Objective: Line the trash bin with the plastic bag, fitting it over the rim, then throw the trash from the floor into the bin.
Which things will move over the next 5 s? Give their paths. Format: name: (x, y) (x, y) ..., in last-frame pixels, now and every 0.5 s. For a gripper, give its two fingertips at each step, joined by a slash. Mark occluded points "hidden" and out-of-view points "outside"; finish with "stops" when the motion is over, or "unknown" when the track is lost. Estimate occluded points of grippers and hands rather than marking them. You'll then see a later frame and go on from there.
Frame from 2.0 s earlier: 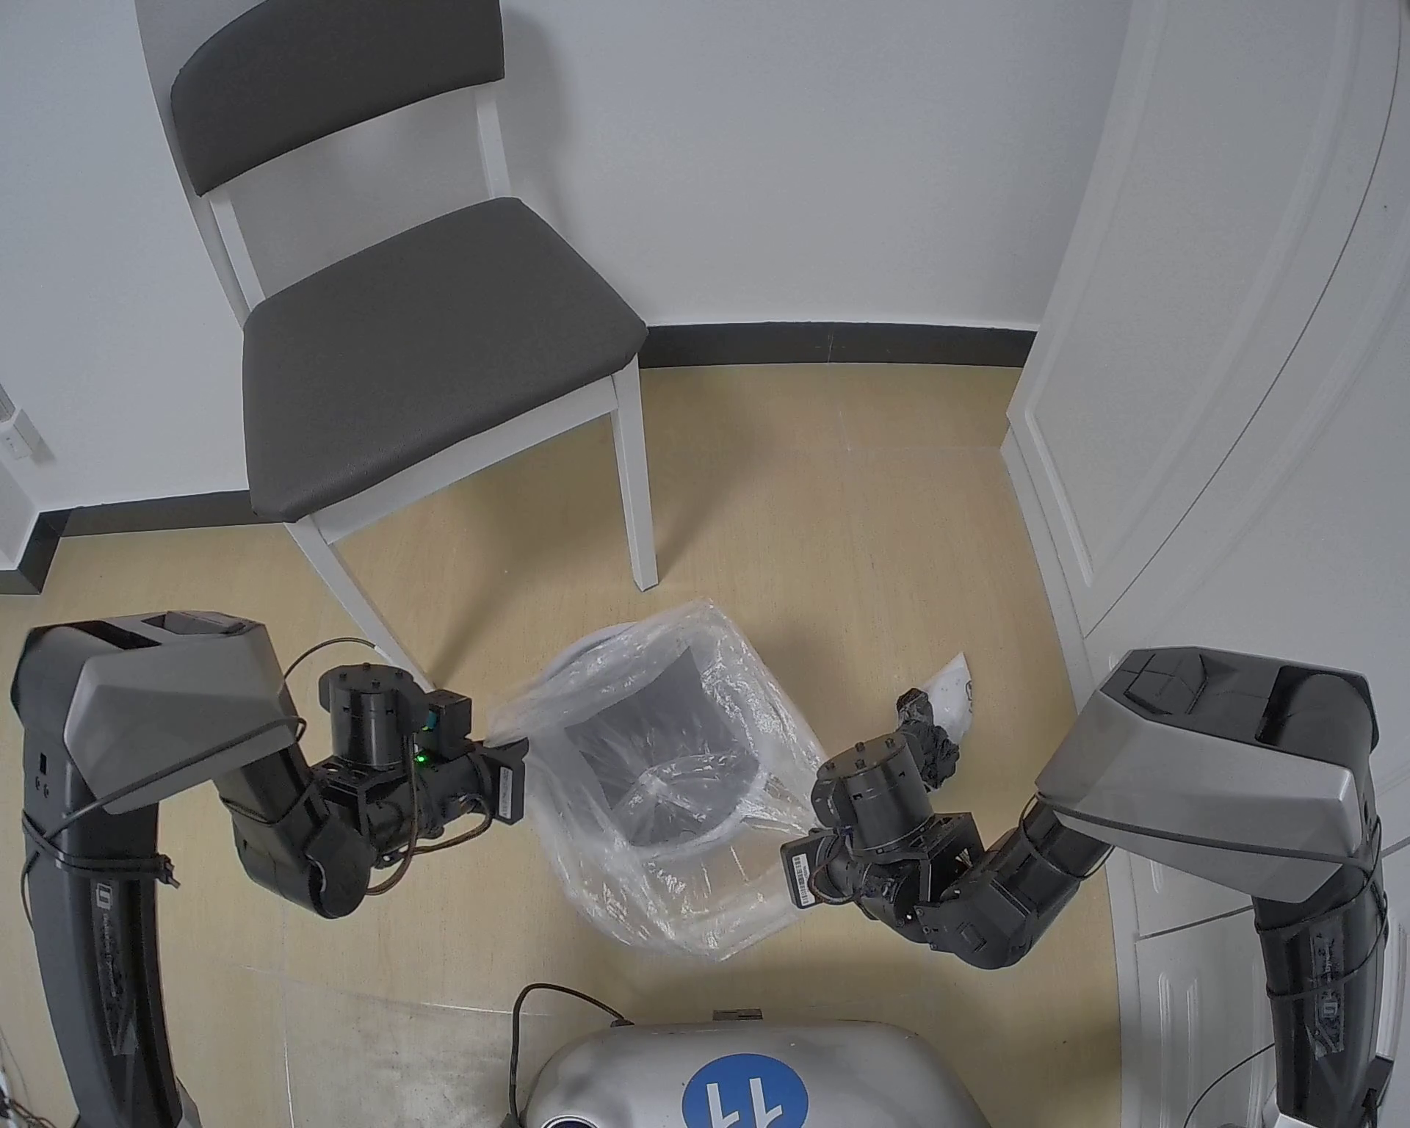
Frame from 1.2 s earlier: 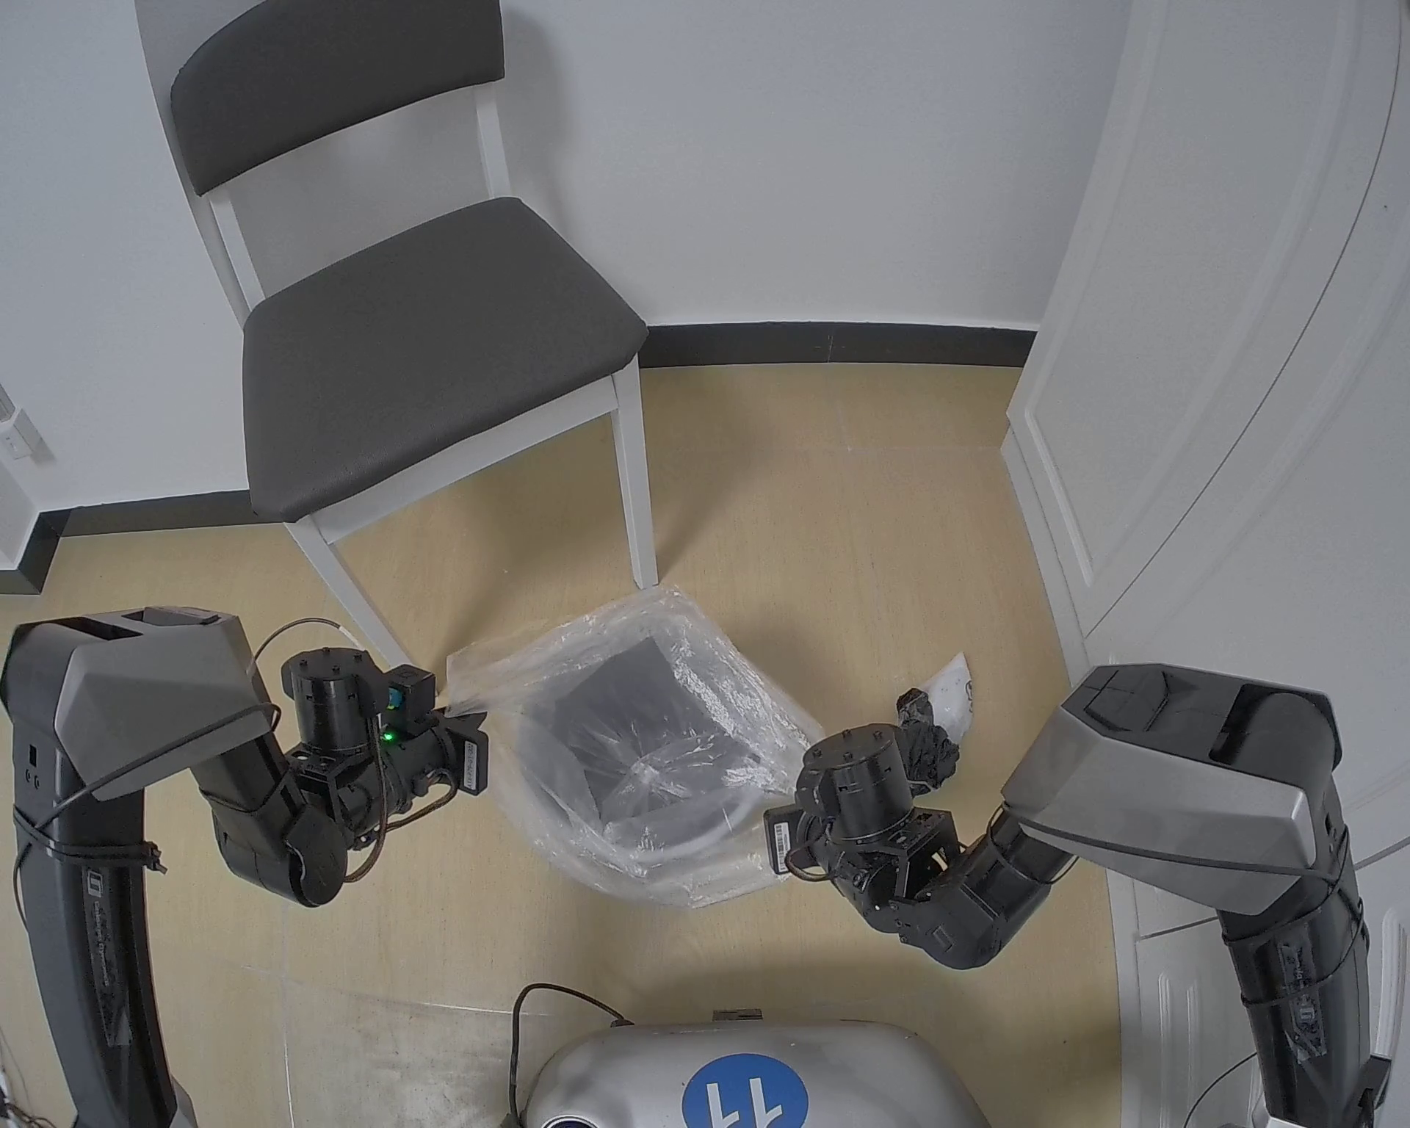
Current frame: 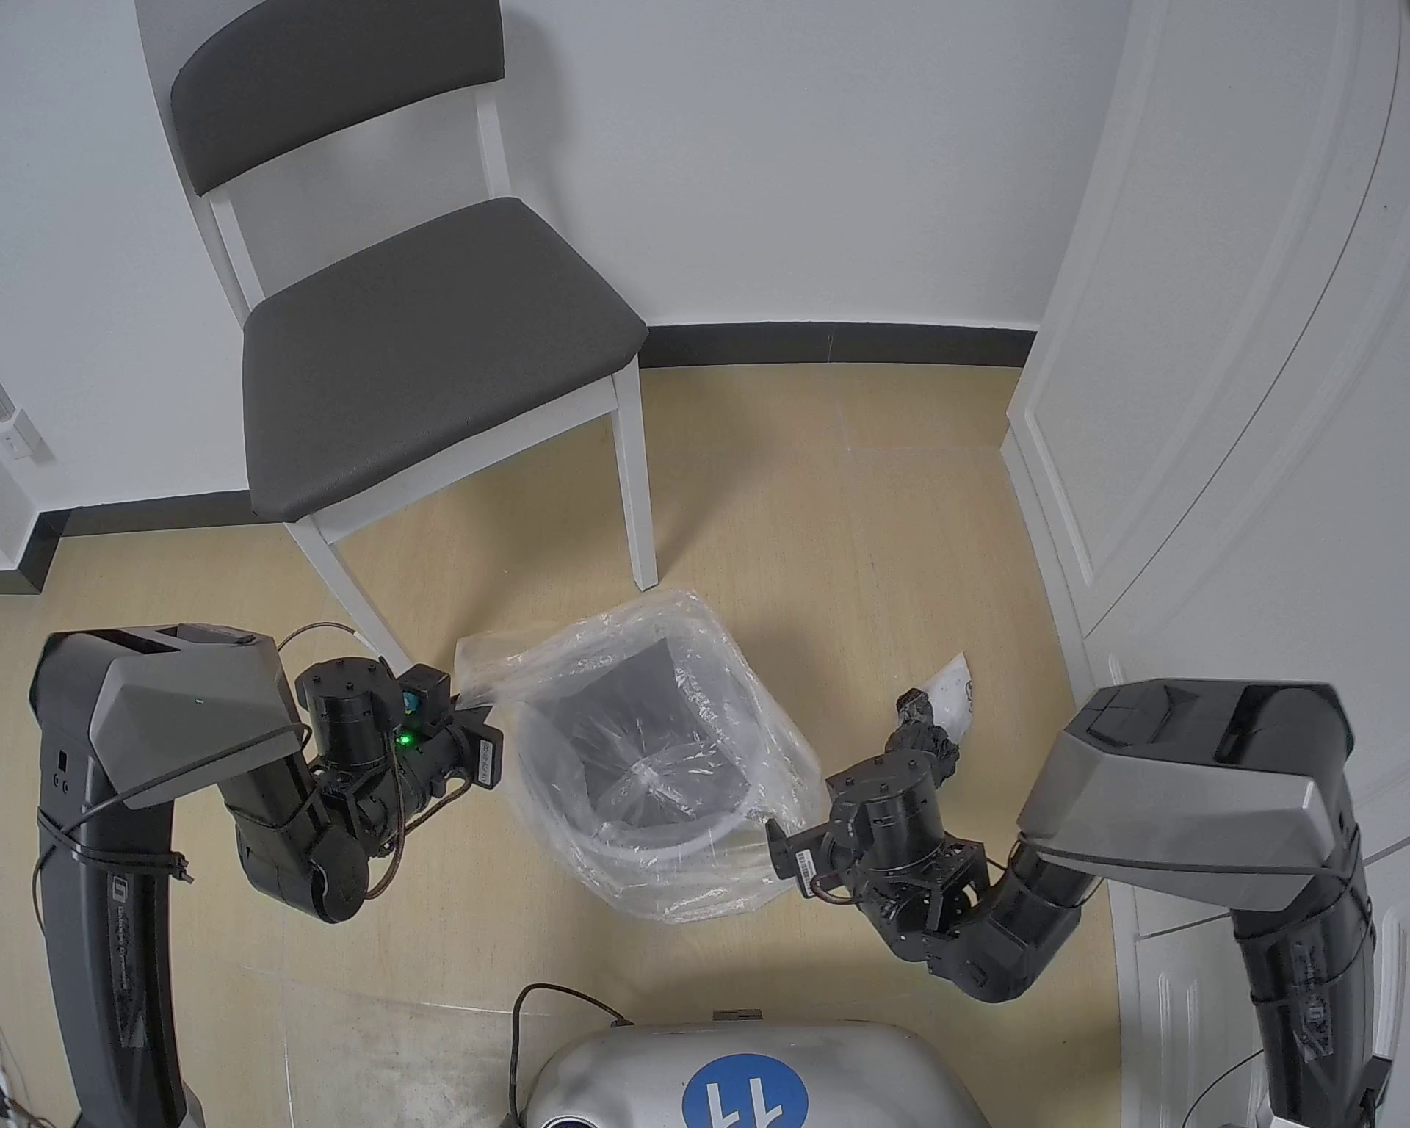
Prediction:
clear plastic bag: (654, 754) (653, 754) (651, 755) (661, 751) (683, 764) (683, 764) (692, 764) (693, 768) (695, 773) (699, 769) (701, 763)
robot's left gripper: (487, 693)/(492, 695) (490, 692)/(496, 694) (487, 689)/(492, 691) (483, 687)/(488, 689) (461, 709)/(467, 711) (460, 707)/(465, 709) (481, 705)/(486, 708) (482, 745)/(488, 749) (466, 760)/(471, 763) (492, 728)/(496, 730) (517, 724)/(522, 726)
robot's right gripper: (777, 821)/(879, 781) (767, 840)/(867, 785) (751, 843)/(844, 812) (770, 850)/(823, 828) (877, 848)/(905, 840) (900, 813)/(926, 807) (919, 731)/(959, 700) (907, 642)/(976, 608) (886, 652)/(957, 611) (859, 624)/(952, 587) (847, 658)/(952, 615)

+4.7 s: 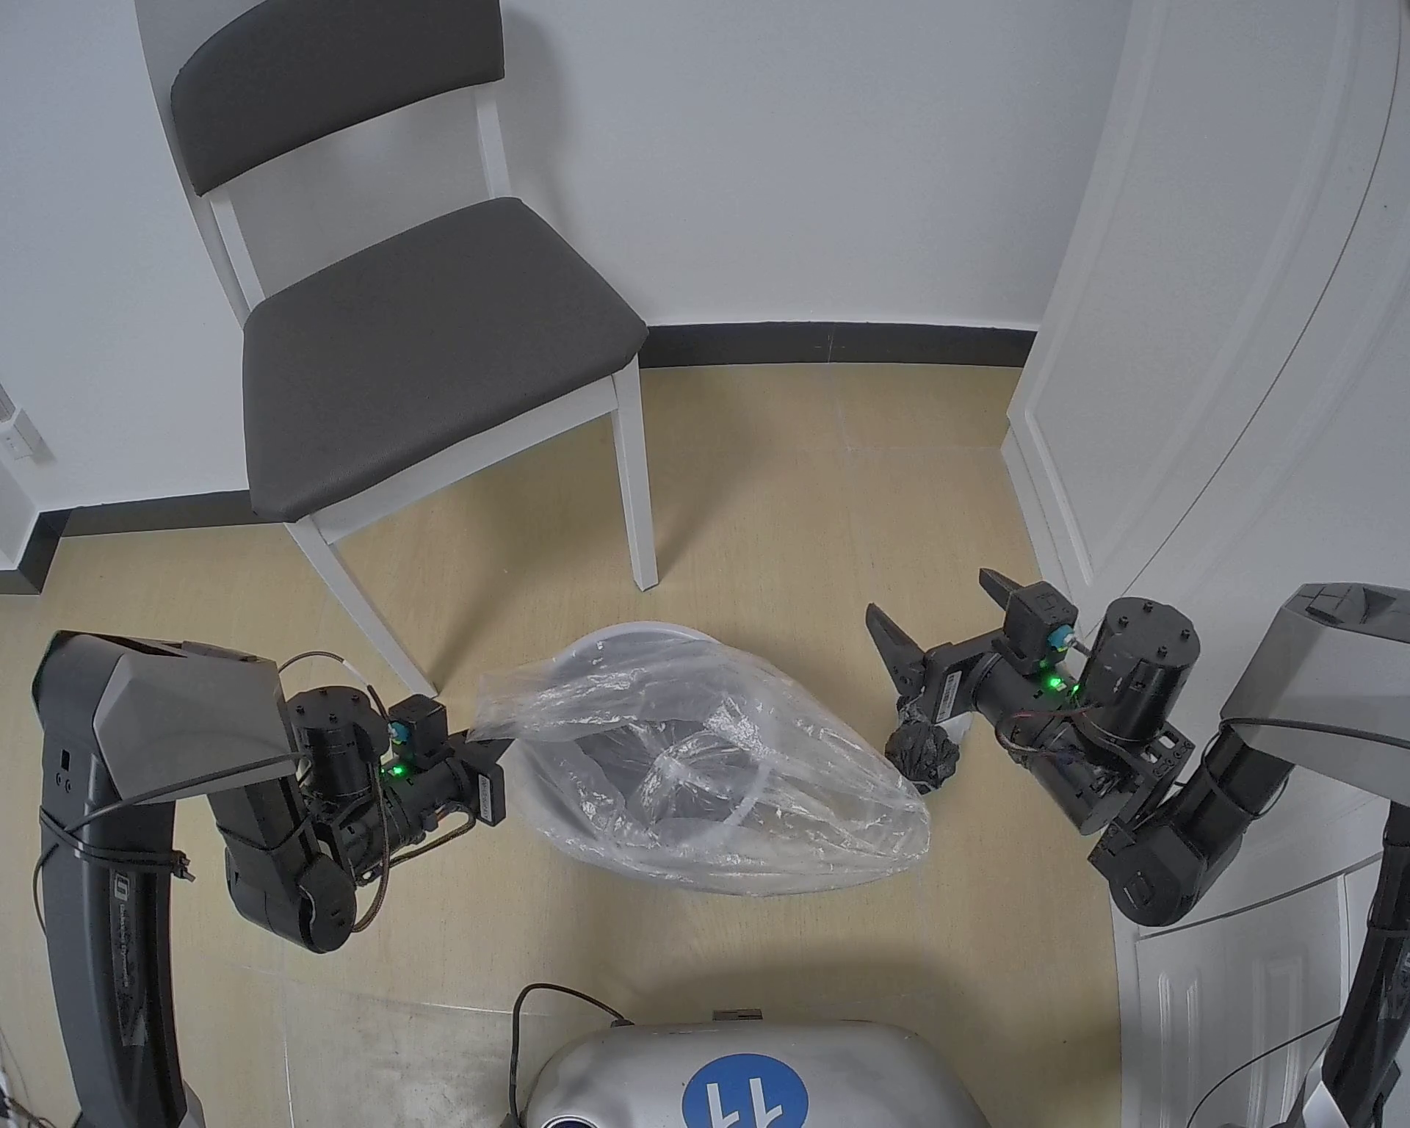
clear plastic bag: (701, 764) (701, 762) (691, 760) (687, 760) (686, 760) (686, 759) (683, 746) (672, 716) (656, 718) stops
robot's left gripper: (509, 726)/(514, 728) (516, 725)/(521, 726) (440, 706)/(521, 738) (445, 698)/(506, 764) (385, 617)/(446, 685) (349, 561)/(419, 627) (352, 565)/(421, 629) (357, 574)/(429, 637) (372, 591)/(444, 658) (388, 604)/(459, 675) (406, 605)/(485, 661)
robot's right gripper: (875, 610)/(981, 576) (822, 666)/(924, 619) (755, 679)/(850, 599) (733, 692)/(826, 605) (724, 726)/(813, 640) (728, 701)/(788, 644) (747, 615)/(752, 611) (736, 545)/(741, 542) (711, 570)/(716, 568) (639, 582)/(734, 537) (640, 595)/(736, 540)

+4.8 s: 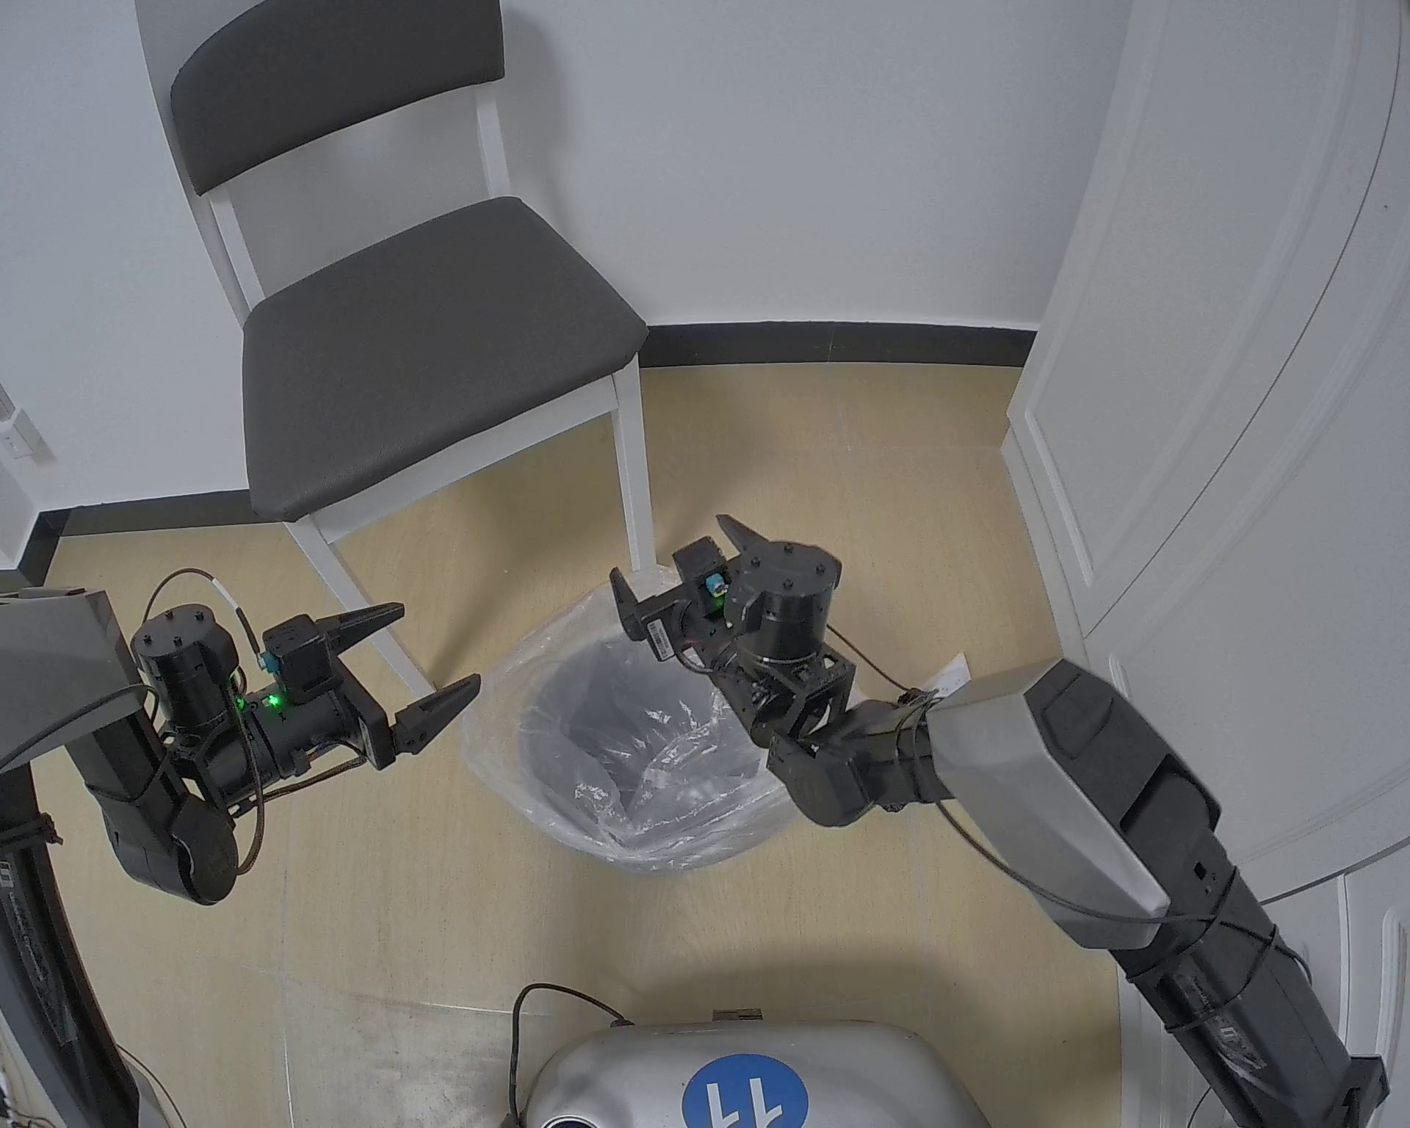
clear plastic bag: (654, 725) (659, 725) (659, 725) (657, 725) (657, 730) (659, 735) (659, 739) (661, 745) (660, 756) stops
robot's left gripper: (402, 611)/(476, 680) (421, 624)/(506, 651) (444, 600)/(537, 620) (455, 603)/(553, 618) (467, 634)/(562, 645) (456, 633)/(550, 638) (447, 635)/(539, 636) (438, 639)/(528, 637) (432, 663)/(520, 662) (411, 656)/(501, 655) (407, 672)/(499, 684)
robot's right gripper: (621, 569)/(721, 519) (687, 622)/(794, 581) (728, 615)/(847, 607) (738, 634)/(845, 638) (758, 666)/(853, 672) (769, 646)/(860, 660) (777, 629)/(862, 652) (780, 630)/(860, 659) (781, 658)/(859, 686) (794, 628)/(873, 661) (802, 698)/(890, 718)

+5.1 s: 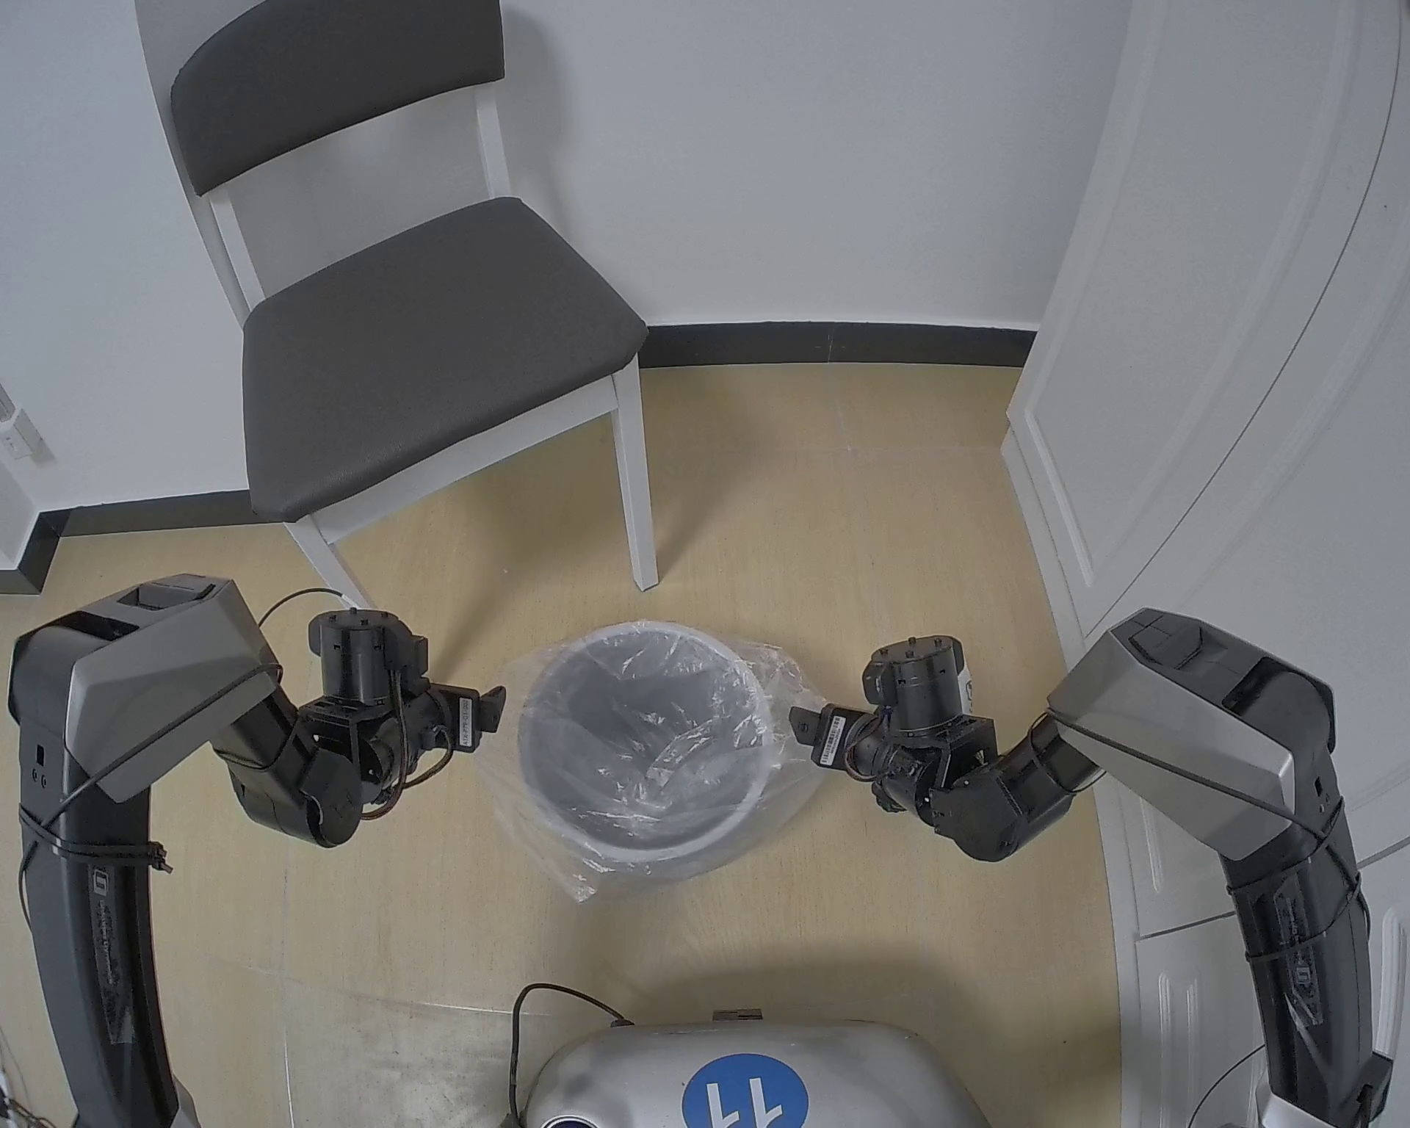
robot's left gripper: (408, 680)/(500, 694) (422, 725)/(510, 742) (423, 745)/(510, 762) (418, 758)/(503, 771) (389, 718)/(473, 717) (390, 737)/(477, 746) (403, 688)/(502, 701) (363, 673)/(476, 696) (369, 666)/(487, 675) (377, 650)/(496, 659) (377, 657)/(496, 667)
robot's right gripper: (800, 712)/(889, 729) (800, 746)/(890, 754) (800, 800)/(890, 798) (792, 797)/(880, 800) (800, 727)/(883, 747) (823, 767)/(913, 769) (782, 737)/(882, 729) (691, 780)/(800, 761) (685, 788)/(791, 769) (695, 809)/(798, 788) (704, 865)/(806, 833)

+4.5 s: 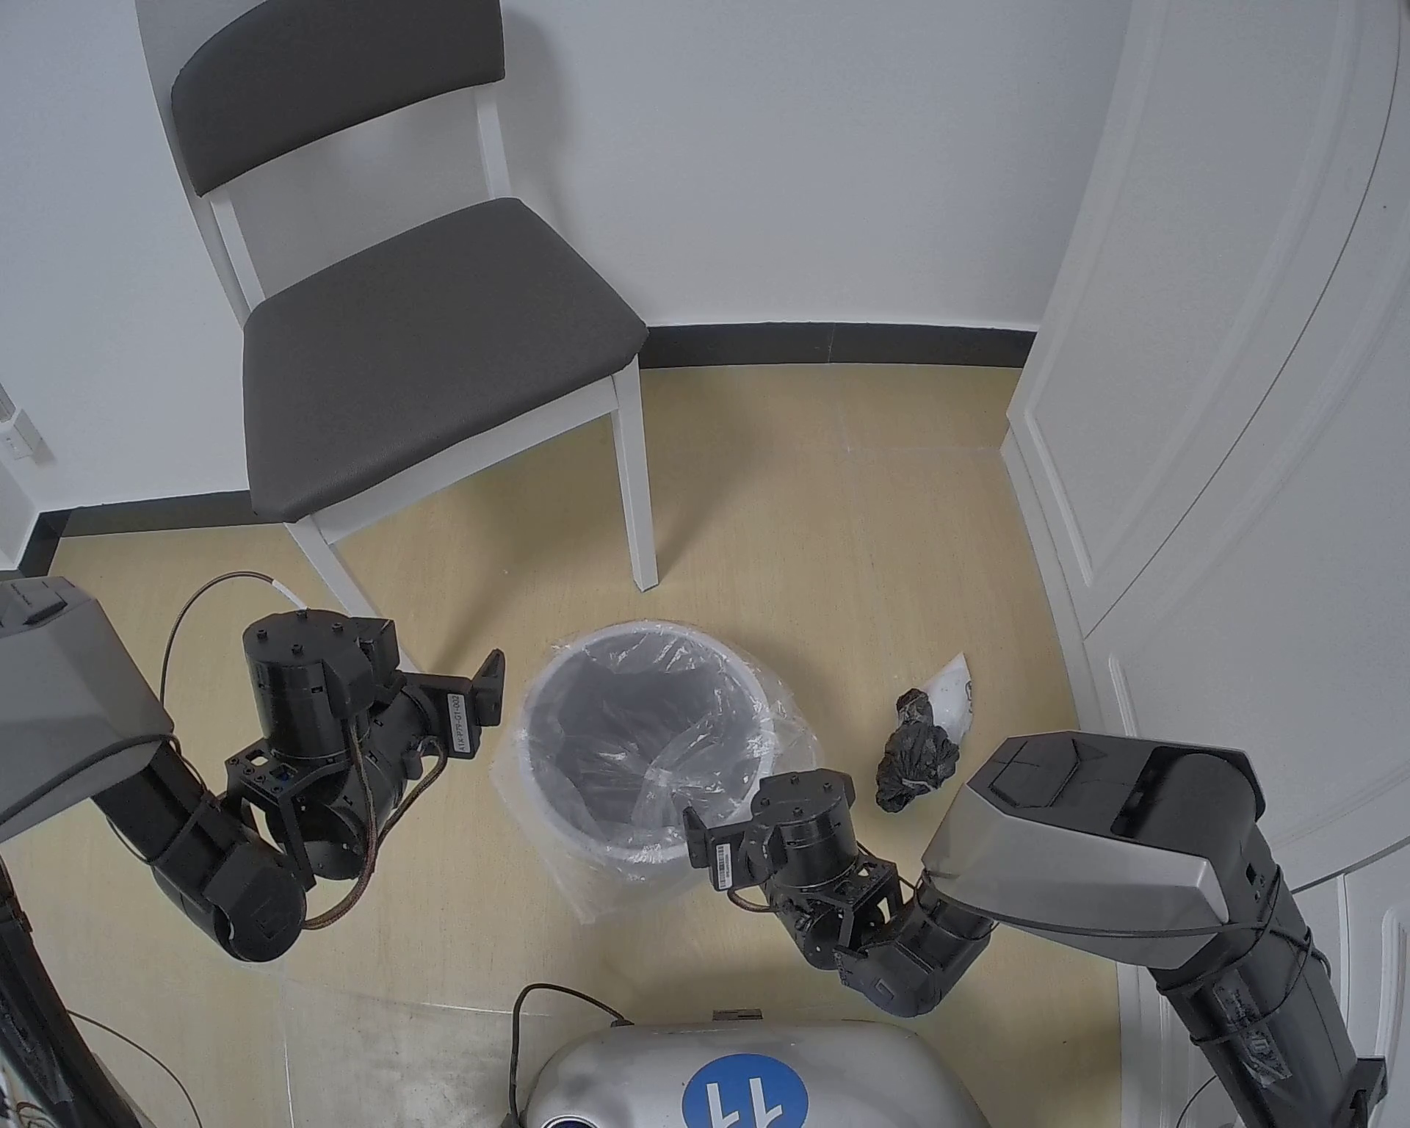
robot's left gripper: (377, 650)/(496, 659) (377, 657)/(496, 667) (380, 667)/(498, 678) (382, 674)/(499, 685) (380, 674)/(497, 684) (376, 675)/(492, 686) (369, 672)/(486, 682) (367, 677)/(483, 687) (365, 685)/(478, 694) (379, 747)/(479, 761) (417, 771)/(508, 787)
robot's right gripper: (695, 809)/(798, 788) (704, 865)/(806, 833) (701, 878)/(799, 847) (725, 871)/(822, 852) (721, 855)/(816, 849) (727, 903)/(823, 878) (734, 875)/(832, 837) (793, 803)/(881, 786) (768, 757)/(847, 773) (769, 738)/(842, 773) (770, 735)/(842, 772)

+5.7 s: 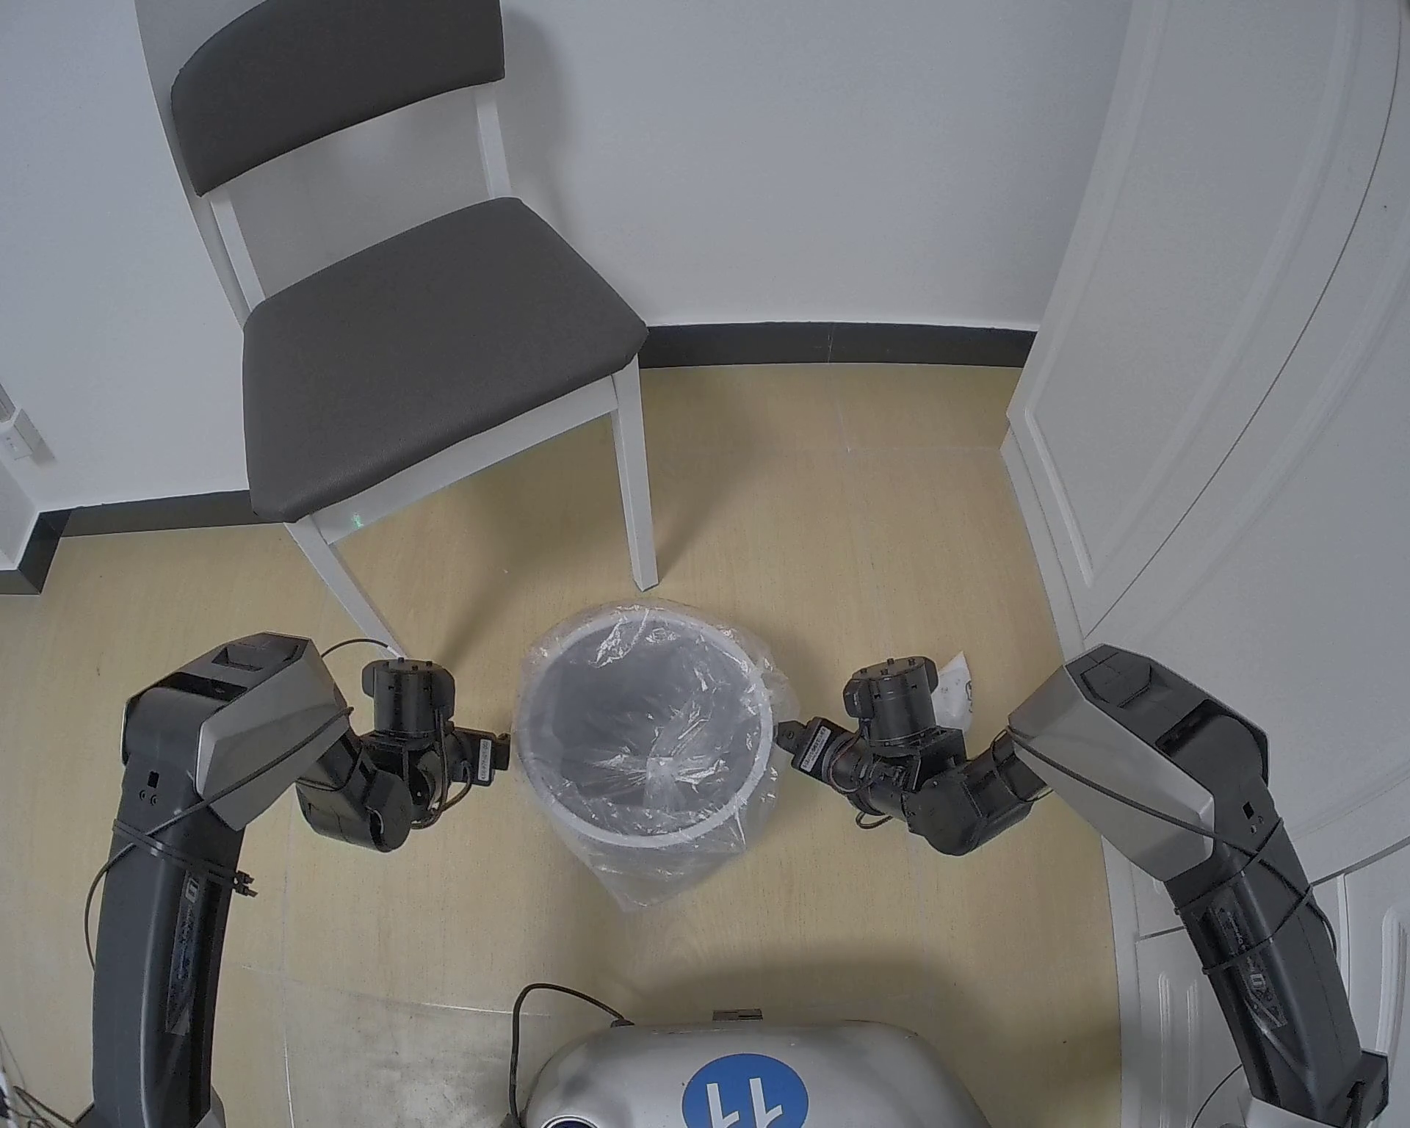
robot's left gripper: (422, 726)/(505, 740) (390, 730)/(471, 739) (386, 739)/(458, 778) (454, 742)/(513, 803) (485, 739)/(542, 799) (531, 761)/(538, 768) (514, 722)/(517, 725) (514, 726)/(517, 729) (505, 714)/(541, 742) (473, 696)/(534, 746) (455, 686)/(518, 735)
robot's right gripper: (776, 731)/(849, 768) (796, 762)/(876, 786) (833, 800)/(916, 785) (869, 816)/(944, 789) (882, 758)/(941, 758) (875, 776)/(932, 780) (875, 778)/(932, 782) (875, 774)/(931, 779) (874, 774)/(931, 781) (873, 784)/(930, 792) (875, 773)/(945, 763)

